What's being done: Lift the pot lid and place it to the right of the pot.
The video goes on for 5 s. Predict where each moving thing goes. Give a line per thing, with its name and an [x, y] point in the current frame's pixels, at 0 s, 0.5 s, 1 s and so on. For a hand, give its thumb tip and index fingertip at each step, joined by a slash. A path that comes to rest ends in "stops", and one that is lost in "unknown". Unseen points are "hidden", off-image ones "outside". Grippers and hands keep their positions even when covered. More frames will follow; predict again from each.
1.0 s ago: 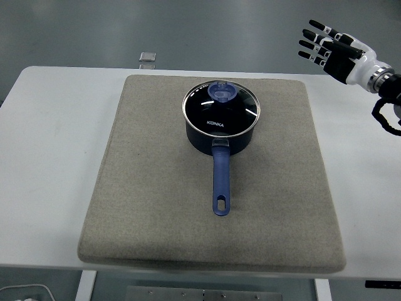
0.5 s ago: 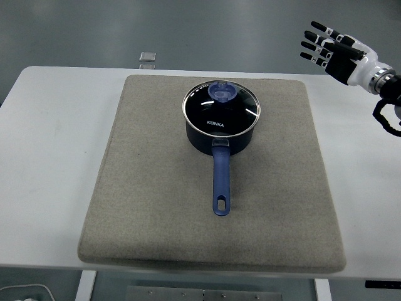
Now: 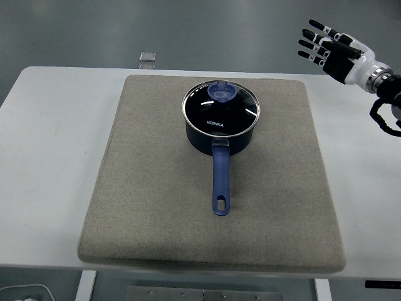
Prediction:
glass pot lid with blue knob: [221, 108] [221, 108] [221, 108] [221, 108] [220, 107] [221, 107] [221, 107] [221, 107] [221, 102] [234, 85] [269, 78]
black and white robot hand: [304, 33]/[310, 21] [299, 38]/[306, 20] [279, 40]/[285, 11] [239, 82]/[232, 45] [228, 98]/[213, 63] [230, 103]/[208, 69] [227, 108]/[204, 75] [226, 108]/[206, 83] [228, 101]/[209, 79] [244, 84]/[226, 63] [277, 77]/[262, 56]

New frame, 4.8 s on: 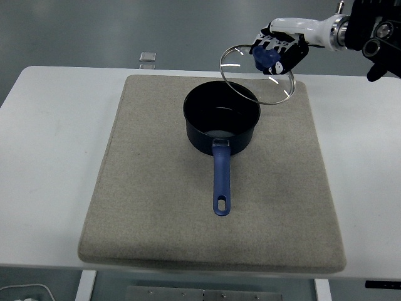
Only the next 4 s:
glass pot lid with blue knob: [258, 74] [286, 86] [286, 106] [285, 114] stops
black and white robot hand: [266, 73]/[251, 51] [293, 84]/[280, 64] [290, 106]/[279, 86] [287, 112]/[275, 87] [277, 101]/[267, 70] [266, 79]/[264, 47] [262, 57]/[265, 31] [266, 42]/[271, 25] [273, 38]/[276, 25]

